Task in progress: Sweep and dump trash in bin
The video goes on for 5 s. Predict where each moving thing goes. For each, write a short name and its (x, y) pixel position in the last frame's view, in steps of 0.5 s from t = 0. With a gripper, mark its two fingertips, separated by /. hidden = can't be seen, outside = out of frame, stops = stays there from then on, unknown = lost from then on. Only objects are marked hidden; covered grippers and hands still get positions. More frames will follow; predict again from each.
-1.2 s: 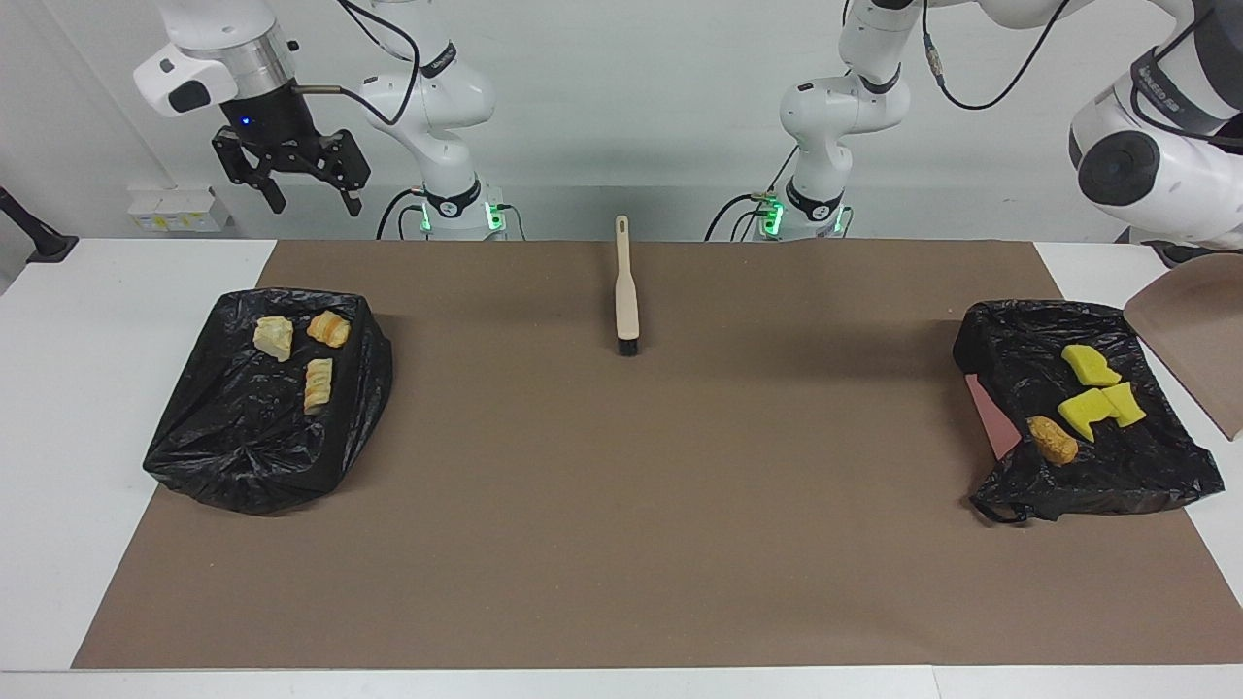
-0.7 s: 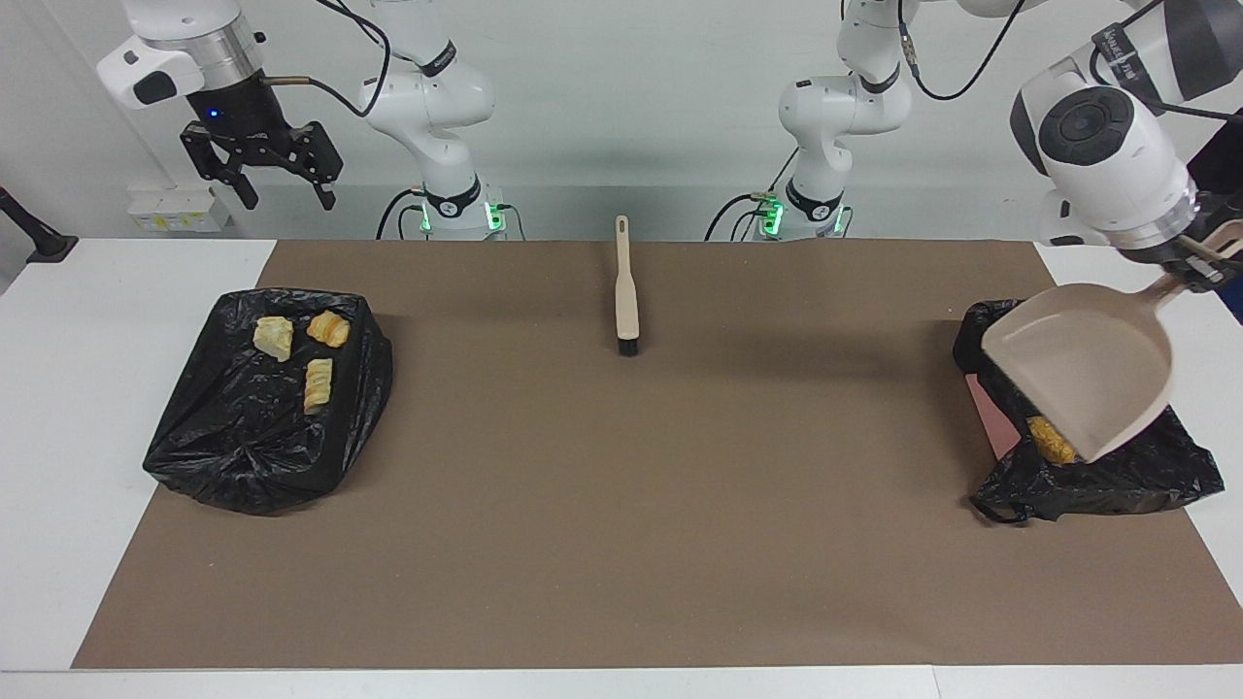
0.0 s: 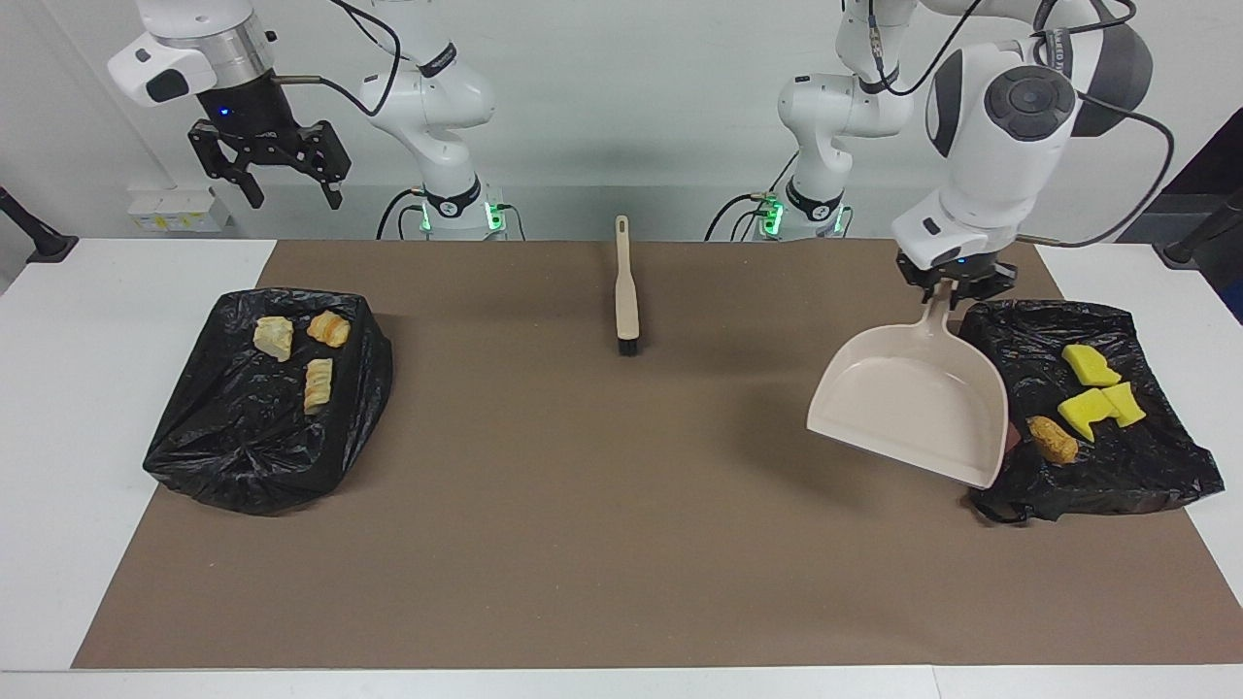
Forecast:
beige dustpan: (913, 396) (793, 373) (712, 363) (672, 400) (635, 441) stops
robot's left gripper: (927, 298)/(950, 303) (791, 276)/(812, 279) (714, 271)/(733, 273) (649, 332)/(667, 333) (624, 362)/(641, 363) (612, 367)/(660, 368) (685, 352)/(743, 352) (801, 339)/(862, 344) (920, 323)/(983, 331) (990, 318)/(1050, 320) (975, 278)/(1039, 280)

